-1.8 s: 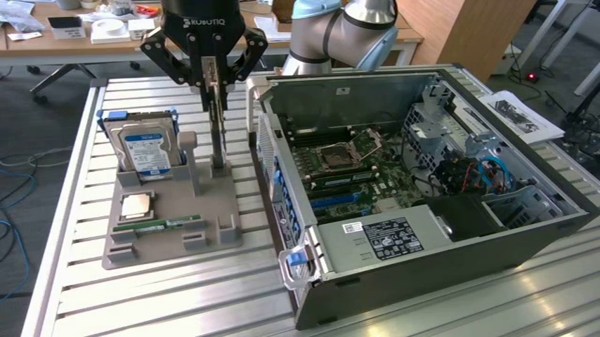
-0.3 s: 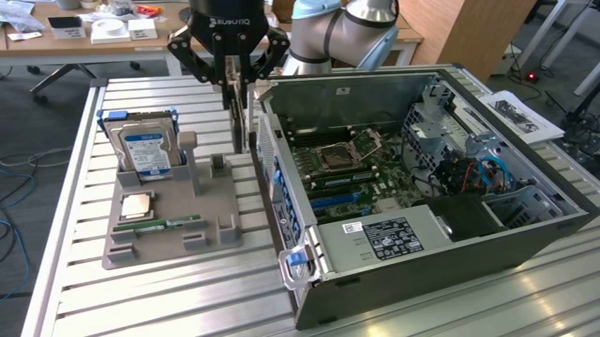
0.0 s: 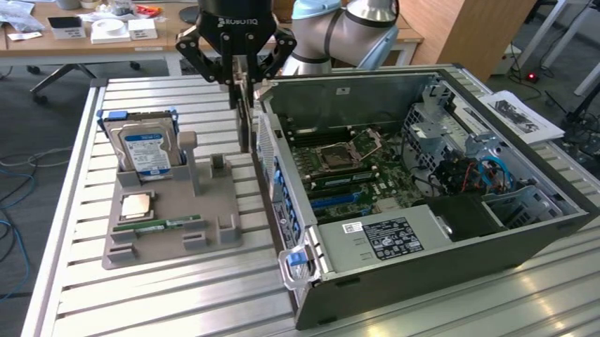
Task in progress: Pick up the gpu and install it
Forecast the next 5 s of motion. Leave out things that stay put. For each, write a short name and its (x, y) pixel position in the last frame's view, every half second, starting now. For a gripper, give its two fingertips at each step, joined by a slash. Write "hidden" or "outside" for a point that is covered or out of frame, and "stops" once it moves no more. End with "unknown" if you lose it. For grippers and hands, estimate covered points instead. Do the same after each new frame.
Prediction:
graphics card with black fan: (244, 105) (252, 104) (254, 102) (254, 98) (257, 98) (259, 97) (266, 97) (274, 97) (282, 97) (288, 96) (292, 96)
gripper: (246, 105)/(232, 106) (256, 104)/(243, 105) (257, 103)/(244, 104) (258, 99)/(244, 100) (258, 99)/(245, 100) (261, 99)/(248, 99) (266, 98)/(253, 99) (276, 97)/(263, 98) (283, 97)/(270, 97) (288, 96)/(276, 97) (293, 96)/(281, 97)

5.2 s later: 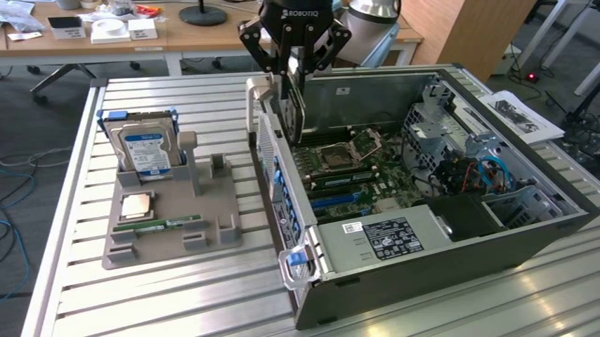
graphics card with black fan: (293, 95) (297, 95) (301, 95) (305, 95) (309, 95) (312, 94) (315, 94) (319, 94) (320, 94) (324, 93) (330, 93)
gripper: (295, 96)/(283, 96) (299, 95)/(287, 96) (303, 95)/(290, 96) (306, 95)/(294, 96) (310, 94)/(298, 95) (314, 94)/(302, 95) (317, 94)/(305, 95) (321, 93)/(309, 94) (322, 93)/(310, 94) (327, 93)/(315, 94) (332, 93)/(321, 93)

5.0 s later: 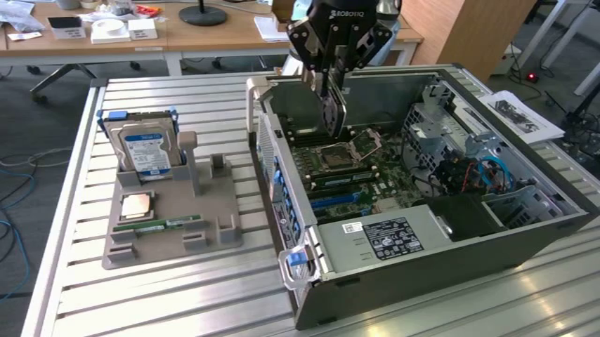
graphics card with black fan: (330, 93) (334, 92) (337, 92) (339, 92) (342, 91) (346, 91) (351, 90) (356, 90) (361, 89) (365, 89) (370, 88)
gripper: (332, 93)/(321, 93) (336, 92)/(325, 93) (339, 92)/(328, 93) (342, 92)/(330, 92) (344, 92)/(333, 92) (348, 91)/(337, 92) (354, 91)/(343, 91) (359, 90)/(348, 91) (364, 90)/(353, 91) (368, 90)/(357, 90) (372, 89)/(361, 90)

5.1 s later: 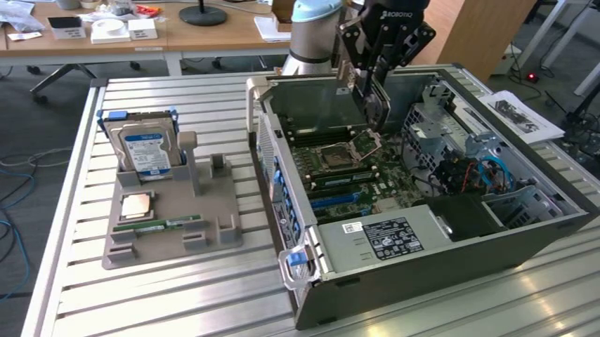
graphics card with black fan: (370, 88) (374, 87) (379, 87) (384, 87) (389, 86) (393, 86) (397, 85) stops
gripper: (373, 89)/(362, 90) (377, 89)/(367, 90) (382, 89)/(371, 89) (386, 88)/(376, 89) (392, 88)/(382, 88) (398, 87)/(387, 88) (403, 87)/(393, 87) stops

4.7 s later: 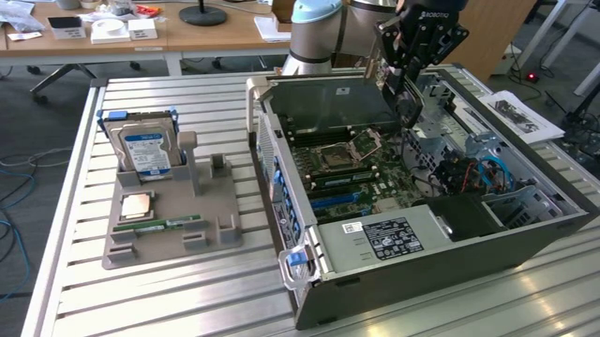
graphics card with black fan: (399, 85) (402, 85) (405, 84) (408, 84) (412, 84) (416, 83) (418, 83) (419, 83) (419, 83) stops
gripper: (405, 86)/(395, 87) (407, 86)/(397, 87) (411, 86)/(401, 87) (415, 86)/(405, 86) (419, 85)/(410, 86) (424, 85)/(414, 86) (425, 85)/(415, 86) (425, 85)/(415, 86) (425, 85)/(416, 86) (428, 85)/(419, 85) (433, 85)/(424, 85)

